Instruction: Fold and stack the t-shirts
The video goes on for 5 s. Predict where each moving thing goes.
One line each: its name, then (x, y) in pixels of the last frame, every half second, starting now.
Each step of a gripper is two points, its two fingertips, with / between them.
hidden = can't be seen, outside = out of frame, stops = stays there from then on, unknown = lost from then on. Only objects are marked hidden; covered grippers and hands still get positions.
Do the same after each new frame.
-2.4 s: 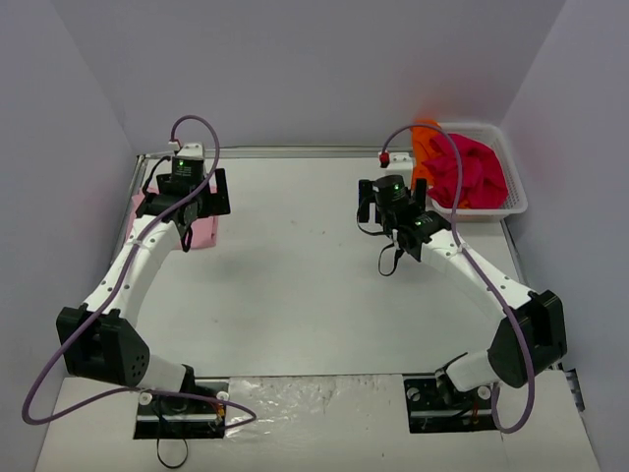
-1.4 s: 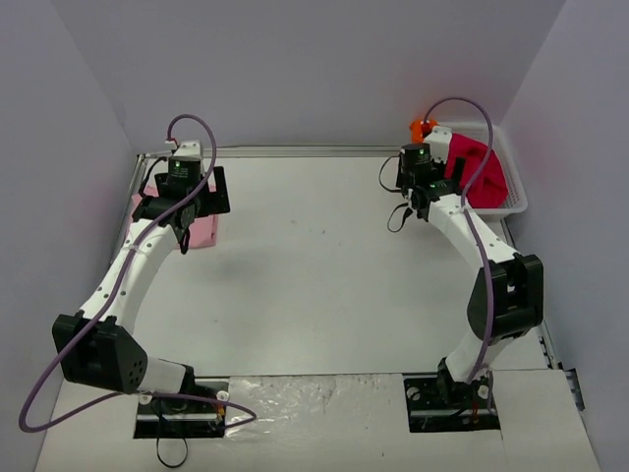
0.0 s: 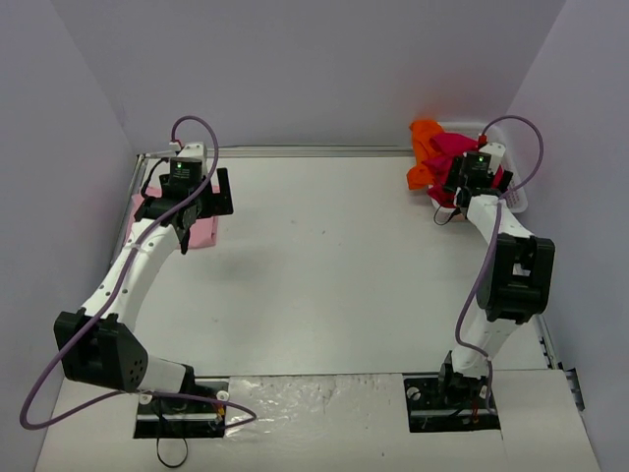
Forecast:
crimson t-shirt: (467, 171) (466, 171) (452, 171) (432, 172) (426, 175) (409, 182) (392, 190) (368, 217) stops
white plastic basket: (475, 171) (475, 170) (463, 174) (447, 178) stops
orange t-shirt: (437, 165) (437, 165) (431, 164) stops
robot's left gripper: (189, 210)/(224, 205) (189, 210)/(224, 206) (191, 210)/(226, 206) (193, 211)/(228, 208) (196, 211)/(231, 209) (196, 211)/(231, 209) (198, 211)/(233, 209) (202, 212)/(236, 211) stops
robot's right gripper: (459, 187)/(490, 196) (473, 195)/(473, 195) (451, 183)/(451, 183) (459, 170)/(459, 170) (476, 144)/(476, 144) (460, 98)/(460, 98) (362, 144)/(371, 139) (371, 161)/(392, 156) (403, 170)/(418, 170) (419, 180)/(435, 181) (416, 187)/(416, 187)

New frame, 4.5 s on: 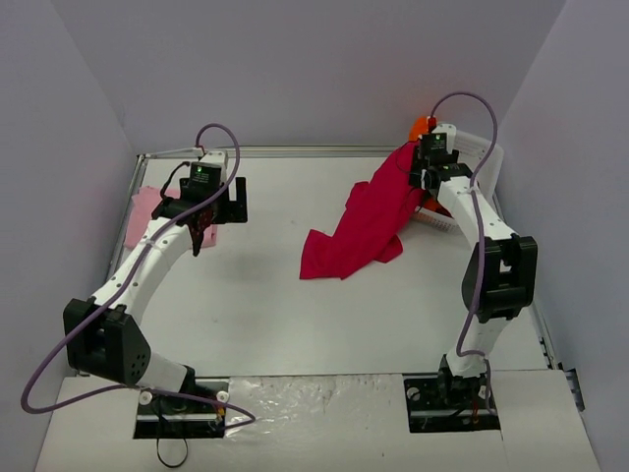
crimson t-shirt: (368, 216) (368, 216) (366, 218) (355, 225) (345, 231) stops
white plastic basket: (447, 178) (447, 178) (447, 178) (447, 178) (447, 178) (447, 178) (447, 178) (450, 178) (460, 175) (469, 174) (474, 173)
orange t-shirt: (427, 163) (427, 163) (427, 163) (427, 163) (427, 163) (427, 163) (427, 163) (429, 163) (436, 165) (442, 167) (444, 168)
dark maroon t-shirt: (464, 193) (464, 193) (464, 193) (464, 193) (464, 193) (464, 193) (464, 193) (467, 192) (477, 192) (485, 191) (488, 190)
robot's right gripper: (420, 179)/(436, 181) (416, 187)/(417, 187) (408, 178)/(408, 178) (338, 174)/(343, 171) (359, 185)/(362, 184) (361, 195)/(361, 195) (379, 196)/(379, 196) (391, 199)/(391, 199) (408, 203)/(408, 203) (425, 208)/(425, 208) (404, 200)/(409, 200)

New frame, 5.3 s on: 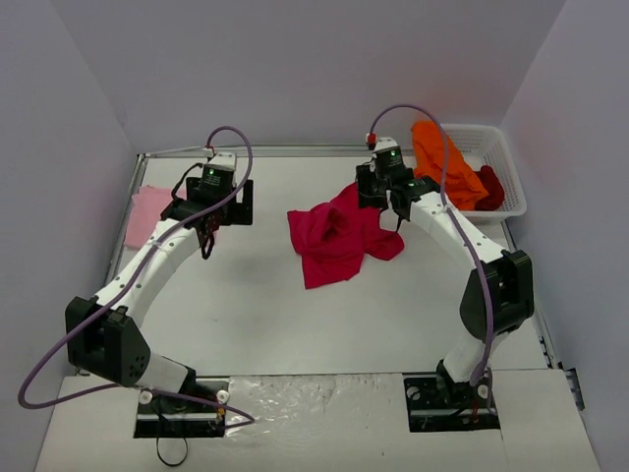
crimson t-shirt: (342, 233) (340, 234) (326, 244) (313, 249) (331, 283) (332, 285) (332, 285) (332, 285) (333, 283) stops
robot's left gripper: (207, 214)/(242, 215) (205, 216)/(240, 217) (204, 216)/(240, 217) (207, 215)/(240, 216) (208, 215)/(244, 216) (211, 215)/(246, 217) (221, 218)/(255, 221) stops
robot's right gripper: (361, 201)/(375, 199) (313, 243)/(325, 237) (296, 242)/(296, 242) (358, 167)/(358, 167) (355, 215)/(375, 210) (355, 210)/(378, 205) (355, 239)/(367, 234) (361, 246)/(376, 241) (372, 227)/(387, 226) (384, 213)/(396, 215) (385, 231)/(397, 233)

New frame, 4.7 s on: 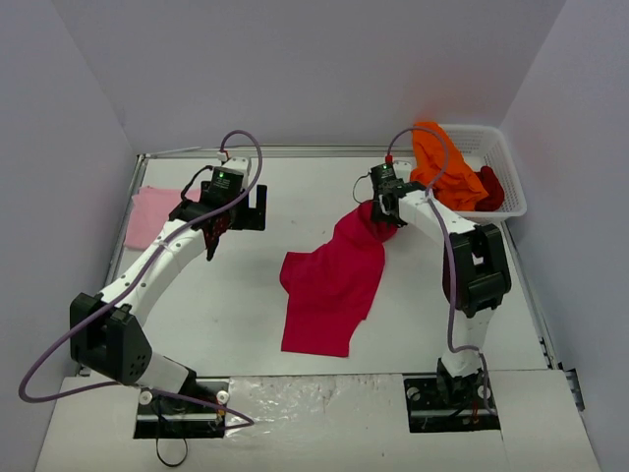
crimson t-shirt: (335, 280) (335, 280) (337, 276) (341, 276) (343, 278) (343, 278) (345, 278) (329, 263) (305, 232) (305, 224) (311, 244)
robot's left gripper: (223, 218)/(258, 221) (224, 219)/(259, 221) (234, 220)/(263, 222) (274, 247)/(301, 249) (284, 252)/(301, 253) (290, 255)/(301, 256) (305, 255)/(305, 255) (289, 228)/(289, 228) (211, 165)/(211, 165) (214, 192)/(214, 192) (226, 241)/(226, 241)
robot's right gripper: (383, 219)/(394, 221) (386, 231)/(394, 232) (389, 225)/(389, 225) (406, 183)/(406, 183) (402, 199)/(402, 199) (401, 200)/(401, 200) (401, 200)/(401, 200) (394, 190)/(394, 190) (407, 134)/(407, 134) (422, 162)/(422, 162) (424, 192)/(424, 192)

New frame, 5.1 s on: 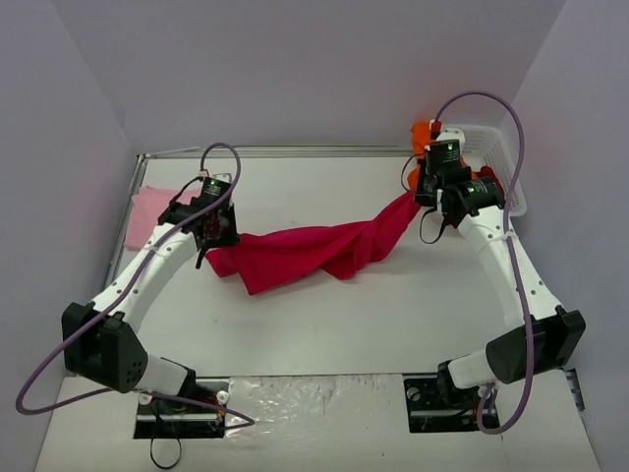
robot's left gripper: (228, 244)/(229, 244) (230, 252)/(239, 253) (233, 221)/(255, 227) (252, 268)/(267, 281) (263, 283)/(274, 295) (257, 289)/(268, 300) (251, 296)/(261, 306) (252, 297)/(258, 303) (253, 298)/(257, 302) (256, 301)/(256, 301) (258, 270)/(258, 270)
robot's right gripper: (423, 193)/(423, 193) (413, 199)/(413, 199) (410, 198)/(410, 198) (410, 202)/(411, 202) stops

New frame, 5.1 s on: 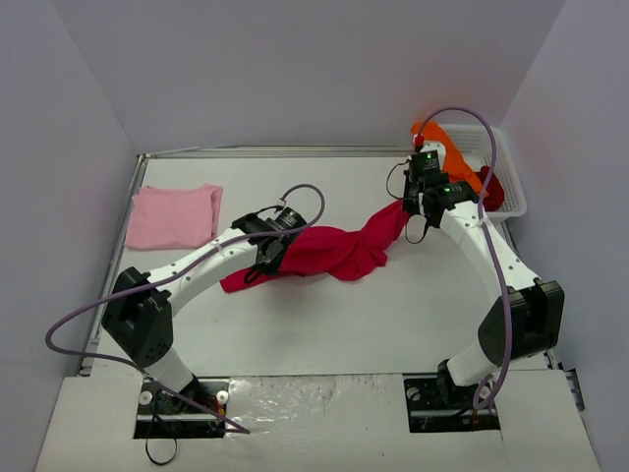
crimson t-shirt: (316, 250) (314, 252) (307, 254) (306, 254) (306, 254) (306, 254) (306, 254) (305, 250) (313, 257) (318, 262) (318, 262)
robot's left gripper: (258, 270)/(258, 270) (241, 257)/(241, 257) (236, 245)/(236, 245) (235, 242)/(235, 242) (236, 242)/(236, 242) (237, 242)/(237, 242) (237, 243)/(237, 243) (219, 230)/(219, 230) (219, 232)/(219, 232) (222, 236)/(222, 236) (224, 237)/(224, 237)
robot's right gripper: (410, 205)/(412, 205) (397, 207)/(414, 208) (378, 215)/(392, 216) (351, 219)/(361, 218) (360, 225)/(371, 225) (370, 226)/(380, 225) (378, 230)/(378, 230) (415, 221)/(416, 221) (416, 247)/(425, 248) (399, 242)/(408, 243) (380, 228)/(388, 228)

